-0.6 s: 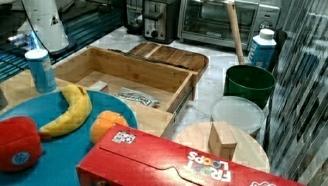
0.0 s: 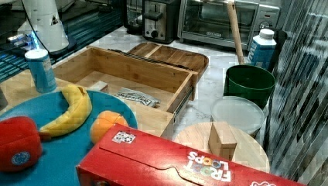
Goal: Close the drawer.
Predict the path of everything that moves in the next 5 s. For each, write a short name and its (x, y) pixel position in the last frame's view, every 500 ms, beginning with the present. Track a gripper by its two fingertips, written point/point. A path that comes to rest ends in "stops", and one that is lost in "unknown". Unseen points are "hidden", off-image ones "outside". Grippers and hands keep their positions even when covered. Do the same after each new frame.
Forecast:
wooden drawer with black handle: (126, 85) (126, 85) (126, 85) (126, 85) (126, 85) (126, 85) (124, 87) (120, 90) (114, 97) (106, 106) (98, 115)
black robot gripper: outside outside outside outside outside (154, 53)/(155, 52) (150, 59)/(152, 58) (146, 66)/(148, 64) (142, 72)/(143, 71) (134, 81)/(135, 80) (125, 90)/(127, 89)

